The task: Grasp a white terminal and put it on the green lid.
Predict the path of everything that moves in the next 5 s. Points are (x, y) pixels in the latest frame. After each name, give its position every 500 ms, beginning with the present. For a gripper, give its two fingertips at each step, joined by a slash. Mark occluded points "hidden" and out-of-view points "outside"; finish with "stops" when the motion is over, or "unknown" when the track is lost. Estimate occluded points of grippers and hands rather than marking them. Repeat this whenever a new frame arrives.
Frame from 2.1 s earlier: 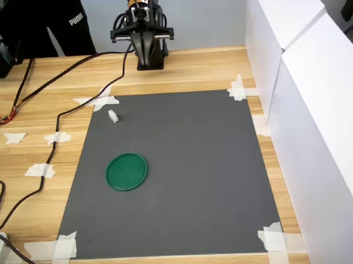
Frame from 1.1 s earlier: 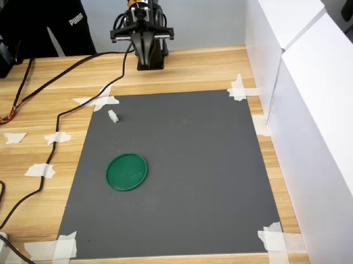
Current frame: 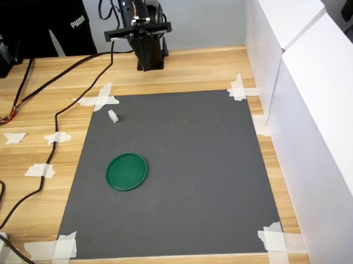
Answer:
gripper: (147, 71)/(147, 71) (141, 64)/(141, 64) (132, 66)/(132, 66) (125, 74)/(125, 74) (99, 76)/(99, 76) (114, 71)/(93, 80) (113, 74)/(87, 86) (98, 79)/(72, 90) (105, 80)/(82, 94) (109, 87)/(85, 101) (117, 96)/(94, 109)

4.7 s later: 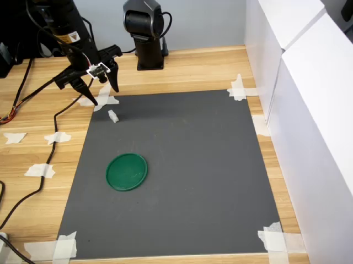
white terminal: (113, 116) (113, 116) (113, 116) (113, 116) (113, 116) (113, 116) (113, 115) (106, 108) (97, 109) (100, 136) (108, 157)
gripper: (116, 90)/(94, 103) (117, 97)/(96, 110) (118, 96)/(97, 110) (121, 103)/(102, 117) (122, 106)/(103, 120) (120, 109)/(103, 121) (115, 113)/(110, 117) (107, 105)/(103, 108) (97, 99)/(92, 101) (84, 127)/(79, 130) (114, 153)/(110, 156)

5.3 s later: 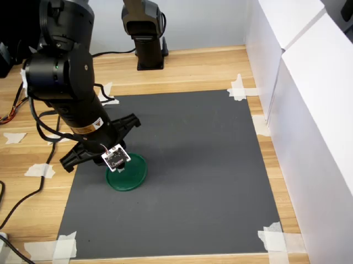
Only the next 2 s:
gripper: (119, 160)/(114, 163) (133, 149)/(106, 169) (123, 121)/(97, 132) (122, 83)/(122, 83) (124, 74)/(124, 74)

